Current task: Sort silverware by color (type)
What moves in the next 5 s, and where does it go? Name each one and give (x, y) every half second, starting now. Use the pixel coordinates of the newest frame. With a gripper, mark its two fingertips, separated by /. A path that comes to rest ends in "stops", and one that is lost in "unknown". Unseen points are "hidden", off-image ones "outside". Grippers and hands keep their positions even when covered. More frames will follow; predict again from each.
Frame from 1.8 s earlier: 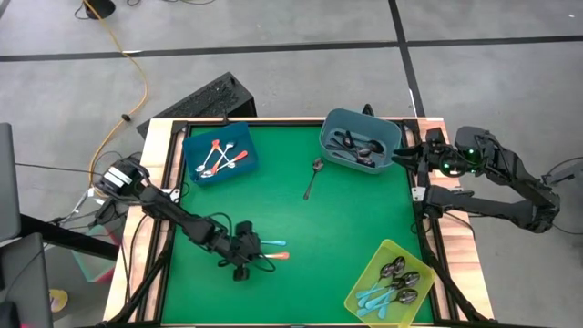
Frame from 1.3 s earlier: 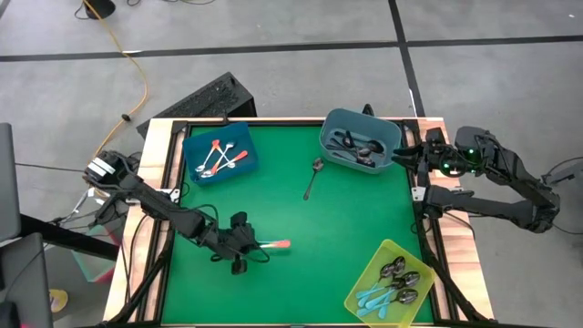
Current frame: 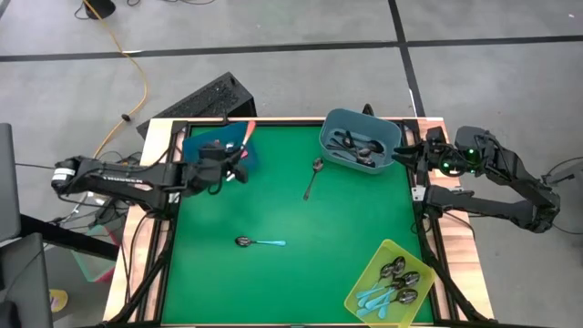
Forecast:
orange-handled spoon: (243, 145) (217, 139) (226, 147) (228, 155) stops
robot's left gripper: (243, 150)/(243, 150) (216, 144)/(216, 144) (224, 147)/(224, 147) (227, 157)/(227, 158) (225, 156)/(228, 160) (235, 138)/(239, 144) (277, 127)/(280, 133) (279, 188)/(278, 196) (257, 238)/(256, 247) (253, 253)/(253, 262) (254, 247)/(255, 255)
robot's right gripper: (390, 157)/(393, 150) (390, 155)/(393, 149) (390, 155)/(393, 149) (390, 155)/(393, 149) (390, 155)/(393, 149) (390, 156)/(393, 149) (390, 156)/(393, 149) (390, 154)/(394, 148) (385, 153)/(388, 147) (341, 166)/(344, 158) (317, 180)/(322, 176)

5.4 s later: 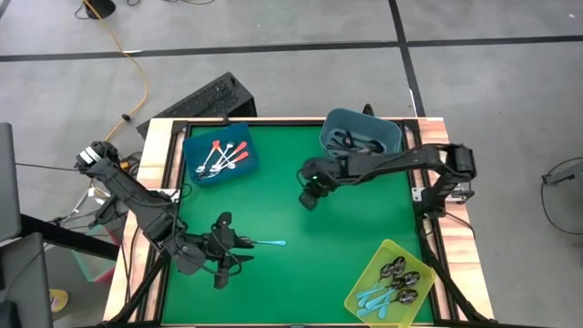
black spoon: hidden hidden hidden (313, 178) (313, 178) (311, 182) (305, 193) (300, 203) stops
robot's right gripper: (302, 192)/(307, 187) (315, 192)/(311, 184) (320, 185)/(314, 174) (317, 184)/(309, 175) (316, 185)/(309, 178) (316, 184)/(312, 179) (310, 186)/(310, 185) (294, 195)/(294, 194) (287, 192)/(287, 190) (290, 216)/(289, 203) (295, 215)/(295, 203)

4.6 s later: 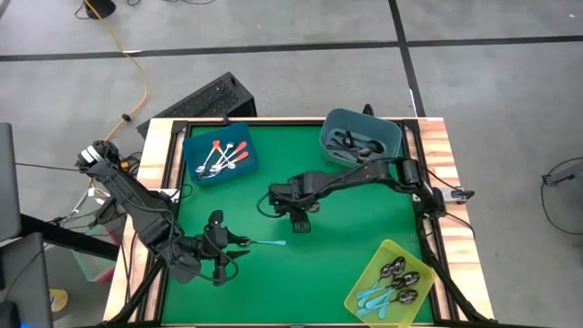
black spoon: (298, 207) (298, 207) (298, 207) (298, 204) (298, 194) (317, 173) (341, 150) (362, 137) (360, 142) (357, 143) (355, 144)
robot's right gripper: (293, 218)/(293, 206) (297, 214)/(296, 202) (295, 211)/(295, 204) (297, 208)/(297, 207) (296, 198)/(296, 198) (310, 159)/(310, 159) (347, 123)/(348, 123) (357, 131)/(357, 131) (355, 140)/(355, 140) (358, 141)/(359, 141) (359, 142)/(360, 141)

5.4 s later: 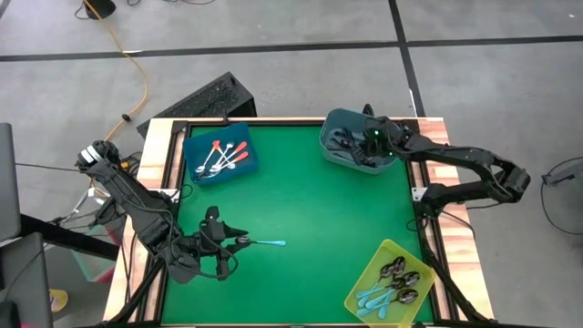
blue-handled spoon: (260, 242) (260, 242) (260, 242) (260, 242) (260, 242) (260, 241) (264, 234) (261, 207) (259, 184) (269, 190) (283, 196)
robot's left gripper: (248, 233)/(250, 241) (254, 228)/(255, 235) (255, 220)/(256, 228) (252, 233)/(252, 240) (256, 239)/(256, 246) (259, 241)/(258, 247) (260, 242)/(260, 242) (269, 205)/(270, 205) (259, 186)/(259, 186) (269, 190)/(269, 190) (284, 197)/(284, 197)
robot's right gripper: (357, 144)/(361, 142) (355, 127)/(359, 124) (363, 131)/(366, 127) (350, 167)/(352, 162) (340, 180)/(341, 175) (338, 187)/(339, 181) (333, 193)/(334, 188) (320, 184)/(321, 178) (312, 177)/(314, 165) (281, 191)/(283, 171) (273, 197)/(274, 176)

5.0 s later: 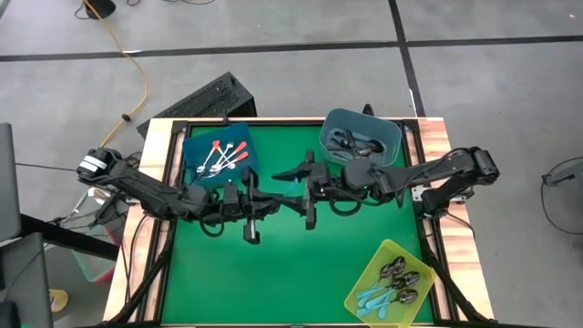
blue-handled spoon: (283, 196) (284, 195) (285, 195) (285, 194) (322, 185) (359, 215) (382, 275) (379, 292) stops
robot's right gripper: (273, 197)/(274, 176) (273, 196)/(273, 186) (274, 192)/(274, 190) (277, 187)/(278, 186) (306, 167)/(306, 166) (342, 207)/(342, 206) (362, 254)/(362, 253) (378, 275)/(378, 274) (394, 290)/(394, 288) (391, 290)/(390, 287) (388, 292)/(385, 285)

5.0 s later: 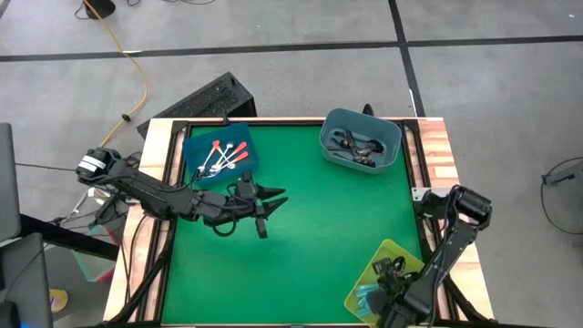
robot's left gripper: (286, 192)/(288, 197) (272, 183)/(273, 189) (247, 168)/(246, 172) (246, 180)/(244, 185) (234, 172)/(232, 177) (228, 178)/(225, 184) (231, 199)/(228, 205) (245, 206)/(242, 212) (211, 185)/(208, 191) (217, 187)/(215, 193) (221, 186)/(220, 191)
robot's right gripper: (388, 292)/(385, 285) (373, 259)/(372, 250) (383, 199)/(385, 192) (392, 157)/(395, 151) (401, 160)/(402, 154) (415, 177)/(411, 169) (401, 215)/(397, 206) (385, 220)/(381, 212) (382, 217)/(379, 209) (380, 214)/(377, 206) (370, 210)/(369, 202)

